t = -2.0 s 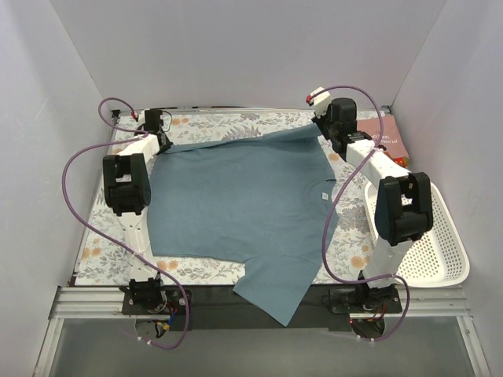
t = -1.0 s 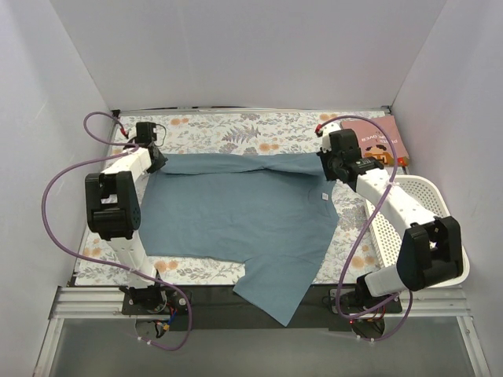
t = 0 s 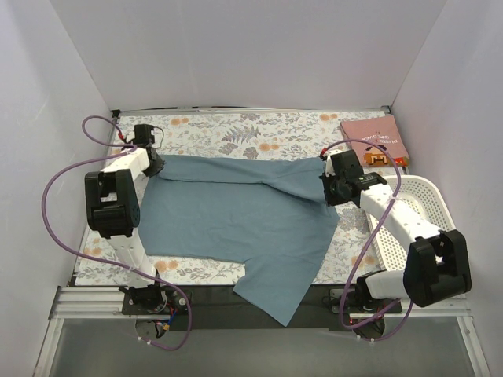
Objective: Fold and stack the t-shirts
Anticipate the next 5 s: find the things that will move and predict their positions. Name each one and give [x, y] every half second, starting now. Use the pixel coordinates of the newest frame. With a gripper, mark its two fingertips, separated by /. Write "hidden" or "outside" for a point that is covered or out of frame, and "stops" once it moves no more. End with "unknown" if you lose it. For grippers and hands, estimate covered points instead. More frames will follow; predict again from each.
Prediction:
robot's left gripper: [155, 173]/[157, 172] [153, 178]/[156, 175] [147, 169]/[157, 161] [159, 171]/[169, 164] stops
robot's right gripper: [328, 200]/[328, 200] [324, 209]/[326, 209] [329, 169]/[338, 170] [325, 168]/[331, 170] [312, 196]/[318, 197] [309, 205]/[314, 206] [308, 209]/[308, 209] [298, 214]/[298, 214] [295, 210]/[302, 210] [324, 161]/[329, 164] [323, 157]/[327, 160]

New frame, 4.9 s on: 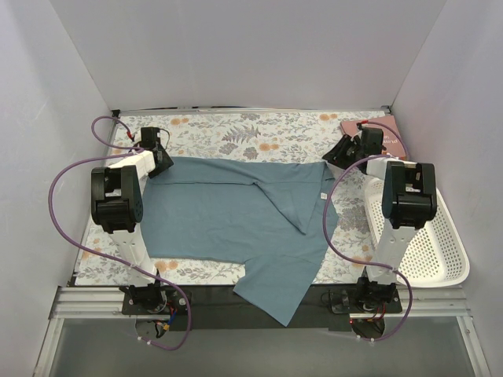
robot's left gripper: [156, 174]/[166, 167] [156, 174]/[166, 168] [156, 174]/[166, 168] [154, 174]/[165, 169] [152, 174]/[166, 168] [157, 164]/[176, 152] [170, 202]/[190, 193] [170, 205]/[191, 195] [170, 205]/[191, 195] [170, 205]/[190, 196] [160, 192]/[176, 178]
robot's right gripper: [323, 157]/[328, 160] [322, 159]/[324, 161] [321, 163]/[323, 165] [329, 158]/[329, 158] [328, 158]/[331, 160] [302, 153]/[307, 153] [286, 182]/[290, 181] [287, 183]/[287, 183] [270, 193]/[270, 193] [257, 216]/[259, 214] [312, 175]/[318, 176]

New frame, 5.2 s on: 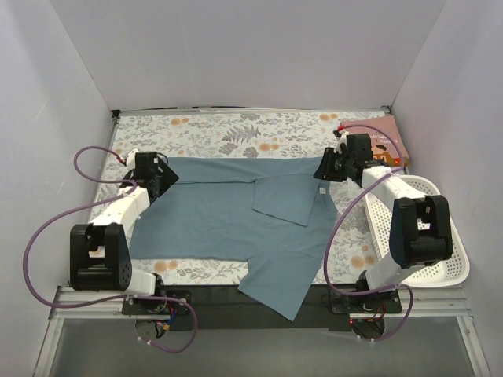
blue-grey t-shirt: [244, 221] [244, 221] [244, 221] [244, 221] [243, 221] [243, 221] [243, 220] [245, 198] [246, 185] stops
robot's left gripper: [158, 193]/[174, 178] [155, 184]/[167, 171] [159, 179]/[171, 168] [155, 182]/[167, 171] [148, 182]/[161, 172] [165, 184]/[181, 172] [174, 183]/[189, 173] [181, 161]/[195, 151] [170, 167]/[186, 156] [149, 229]/[163, 213] [143, 235]/[152, 221]
robot's right gripper: [313, 176]/[319, 176] [324, 178]/[329, 179] [321, 165]/[325, 167] [322, 166]/[325, 167] [324, 166]/[327, 167] [324, 160]/[328, 161] [302, 184]/[306, 185] [305, 155]/[308, 156] [314, 152]/[320, 153] [306, 220]/[316, 218] [310, 223]/[321, 220]

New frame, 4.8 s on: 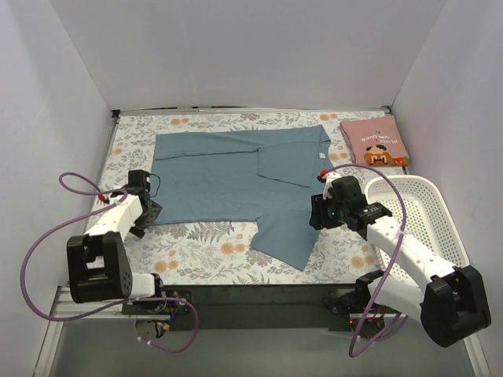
blue-grey t-shirt: [246, 185] [246, 185] [246, 185] [246, 185] [246, 185] [246, 186] [246, 183] [246, 174] [246, 170] stops
robot's left gripper: [143, 234]/[153, 219] [143, 230]/[151, 217] [145, 224]/[149, 219] [147, 222]/[148, 221] [146, 222]/[148, 221] [146, 223]/[148, 221] [143, 209]/[144, 207] [149, 189]/[150, 188] [152, 185]/[153, 184] [148, 186]/[157, 175] [146, 195]/[163, 177]
robot's right gripper: [310, 223]/[321, 220] [309, 225]/[321, 222] [313, 223]/[324, 220] [321, 226]/[333, 226] [322, 214]/[330, 216] [325, 215]/[325, 215] [329, 201]/[329, 201] [327, 168]/[327, 168] [324, 167]/[324, 167] [323, 168]/[329, 169] [296, 192]/[306, 191]

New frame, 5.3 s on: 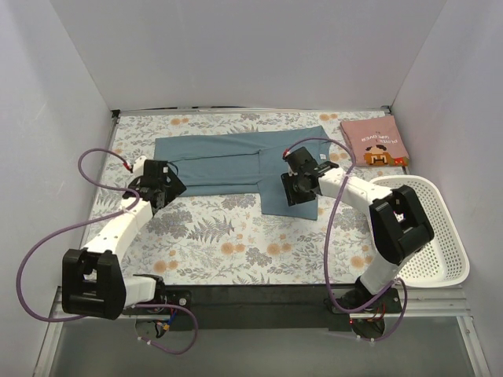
blue-grey t-shirt: [245, 167] [245, 167] [244, 164] [244, 163] [244, 163] [244, 163] [237, 177] stops
robot's left gripper: [158, 204]/[178, 189] [160, 207]/[181, 193] [160, 208]/[181, 195] [161, 210]/[182, 196] [164, 201]/[184, 187] [165, 188]/[183, 174] [156, 205]/[173, 190] [162, 200]/[183, 186] [192, 191]/[217, 186] [189, 194]/[214, 190] [188, 192]/[213, 189]
robot's right gripper: [290, 204]/[299, 202] [289, 210]/[290, 210] [286, 168]/[286, 168] [287, 144]/[287, 144] [302, 155]/[309, 155] [319, 181]/[324, 183] [325, 187]/[329, 189] [298, 177]/[303, 178] [282, 168]/[288, 166] [279, 172]/[284, 170] [293, 167]/[293, 167]

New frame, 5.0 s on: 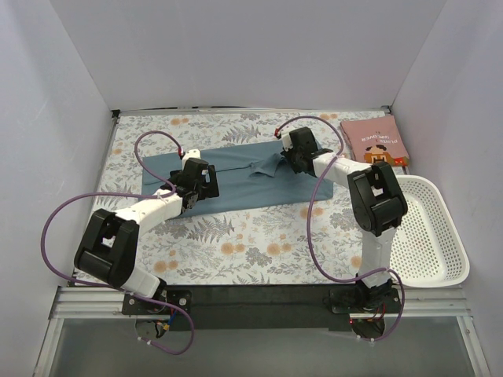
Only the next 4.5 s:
robot's left gripper: [188, 192]/[213, 189] [187, 192]/[212, 188] [187, 192]/[211, 188] [186, 192]/[211, 188] [186, 192]/[211, 188] [186, 192]/[211, 189] [186, 193]/[211, 190] [198, 186]/[222, 182] [254, 163]/[269, 160] [265, 179]/[272, 178]
robot's right gripper: [296, 164]/[296, 164] [297, 163]/[302, 160] [271, 174]/[275, 170] [270, 178]/[274, 174] [271, 175]/[271, 175] [270, 182]/[270, 182] [270, 179]/[271, 179] [278, 172]/[282, 170] [292, 147]/[295, 147] [291, 157]/[294, 158]

